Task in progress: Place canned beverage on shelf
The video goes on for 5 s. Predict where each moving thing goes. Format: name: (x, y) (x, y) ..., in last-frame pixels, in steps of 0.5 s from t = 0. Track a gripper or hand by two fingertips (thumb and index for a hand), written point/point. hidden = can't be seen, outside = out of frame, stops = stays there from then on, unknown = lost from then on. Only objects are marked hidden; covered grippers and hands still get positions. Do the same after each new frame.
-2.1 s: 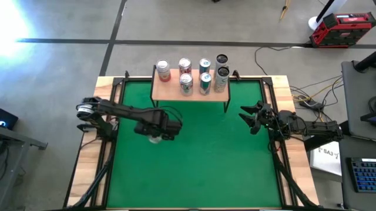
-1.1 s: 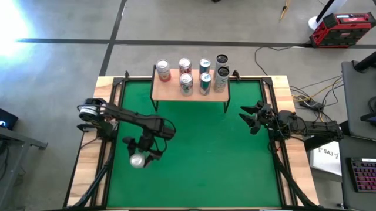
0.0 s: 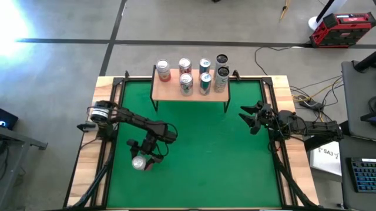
robot's left gripper: (134, 164)/(144, 170) (137, 160)/(150, 168) (140, 147)/(155, 153) (133, 153)/(151, 150) (133, 167)/(148, 156) (135, 169)/(150, 158) (138, 168)/(150, 160) (143, 160)/(154, 160) (149, 148)/(156, 157) (153, 144)/(155, 156) (157, 142)/(155, 155)

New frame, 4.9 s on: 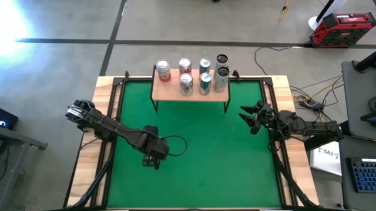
robot's left gripper: (156, 142)/(155, 154) (158, 143)/(156, 155) (159, 144)/(157, 156) (159, 143)/(159, 158) (154, 143)/(162, 156) (153, 148)/(167, 154) (154, 154)/(170, 148) (154, 152)/(168, 147) (156, 150)/(167, 147) (155, 150)/(168, 147) (154, 146)/(168, 144)

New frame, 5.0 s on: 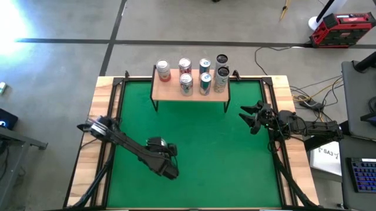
white and red beverage can: (161, 147) (161, 148) (161, 148) (162, 142) (162, 129) (163, 110) (163, 93) hidden hidden hidden hidden
robot's left gripper: (154, 146)/(168, 144) (154, 147)/(169, 145) (155, 147)/(169, 144) (158, 146)/(168, 145) (159, 135)/(171, 136) (157, 108)/(168, 108) (159, 90)/(171, 91) (158, 83)/(170, 83) stops

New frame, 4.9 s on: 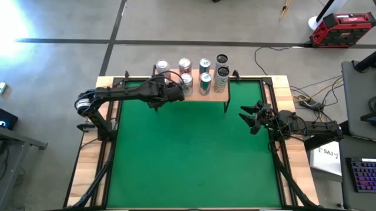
robot's left gripper: (158, 85)/(170, 84) (157, 85)/(171, 84) (158, 97)/(174, 97) (150, 113)/(163, 119) (153, 111)/(159, 123) (153, 111)/(154, 127) (155, 109)/(153, 125) (152, 106)/(151, 123) (151, 102)/(153, 117) (151, 100)/(153, 115) (144, 97)/(147, 113)

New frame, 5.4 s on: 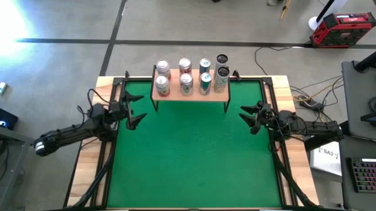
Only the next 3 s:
human hand: outside outside outside outside (170, 8)/(172, 11) outside (48, 25)/(51, 28)
robot's left gripper: (144, 97)/(147, 113) (146, 98)/(149, 114) (148, 99)/(151, 114) (150, 100)/(152, 115) (151, 100)/(153, 115) stops

